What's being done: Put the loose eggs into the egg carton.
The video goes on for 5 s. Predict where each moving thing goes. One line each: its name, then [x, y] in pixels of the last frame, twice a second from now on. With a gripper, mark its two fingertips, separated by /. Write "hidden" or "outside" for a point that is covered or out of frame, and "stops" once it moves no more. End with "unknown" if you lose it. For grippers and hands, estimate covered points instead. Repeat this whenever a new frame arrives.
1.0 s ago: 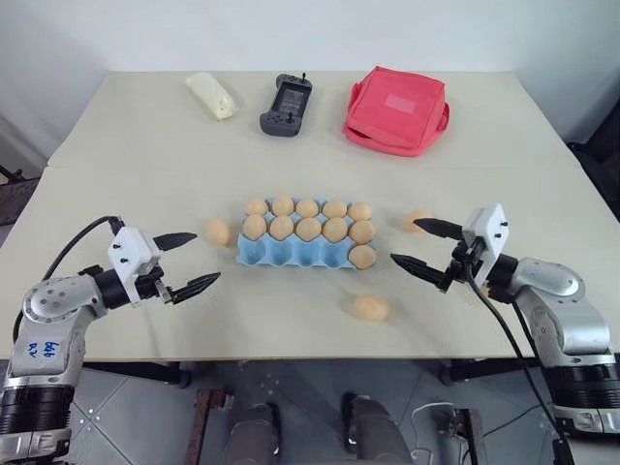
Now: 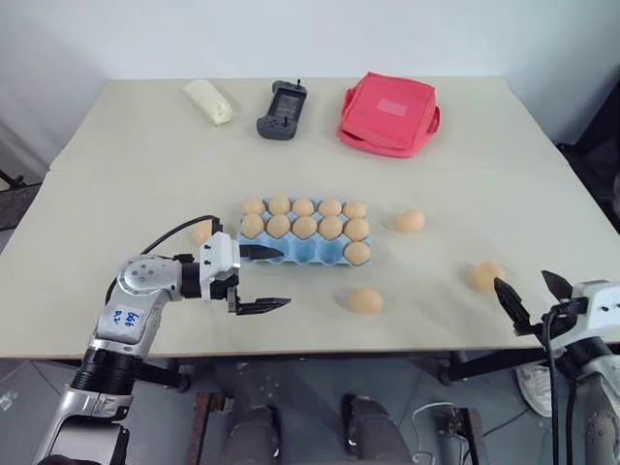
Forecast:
brown egg: [487, 276] [438, 263] [374, 244] [336, 247] [333, 251] [329, 250] [332, 251] [321, 250] [322, 252] [325, 252] [317, 250]
brown egg: [365, 301] [367, 302] [369, 303] [366, 303] [368, 302] [367, 298] [370, 302] [310, 265] [297, 253] [296, 250] [290, 249]
brown egg: [410, 222] [414, 224] [417, 226] [417, 227] [419, 227] [418, 227] [421, 230] [409, 227] [411, 227] [413, 227] [404, 224]
left gripper: [285, 254]/[292, 300] [263, 255]/[273, 299] [235, 256]/[250, 297] [225, 257]/[242, 295] [264, 260]/[275, 303] [283, 263]/[289, 308] [260, 266]/[268, 309] [219, 267]/[236, 305] [216, 268]/[235, 306] [252, 253]/[268, 294] [270, 244]/[284, 286]
right gripper: [542, 270]/[495, 278] [462, 249]/[428, 260] [375, 231]/[354, 246] [338, 222]/[317, 253] [429, 266]/[409, 301] [432, 277]/[418, 317] [364, 285]/[358, 314] [310, 251]/[298, 275] [305, 216]/[291, 256] [404, 226]/[382, 261] [459, 230]/[427, 252]

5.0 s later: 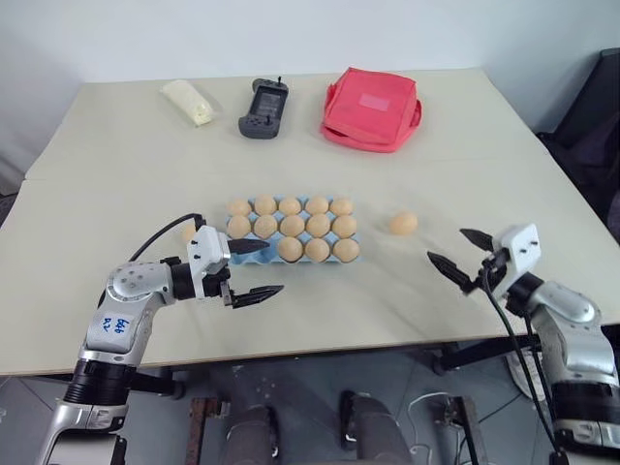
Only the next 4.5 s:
brown egg: [404, 224] [409, 226] [356, 216] [260, 242] [258, 252] stops
brown egg: [194, 233] [200, 235] [185, 239] [187, 239] [188, 240] [191, 239] [199, 238] [197, 239] [232, 240] [228, 254]
left gripper: [270, 244]/[284, 286] [262, 248]/[278, 289] [209, 256]/[232, 293] [185, 269]/[208, 301] [176, 267]/[203, 296] [147, 255]/[179, 278] [187, 224]/[215, 248] [190, 232]/[213, 241] [228, 227]/[250, 248] [191, 239]/[212, 274]
right gripper: [459, 230]/[427, 252] [405, 210]/[381, 231] [346, 205]/[336, 227] [252, 230]/[242, 255] [297, 232]/[287, 278] [353, 241]/[342, 286] [370, 250]/[358, 294] [373, 257]/[359, 299] [369, 256]/[356, 298] [375, 253]/[359, 294]

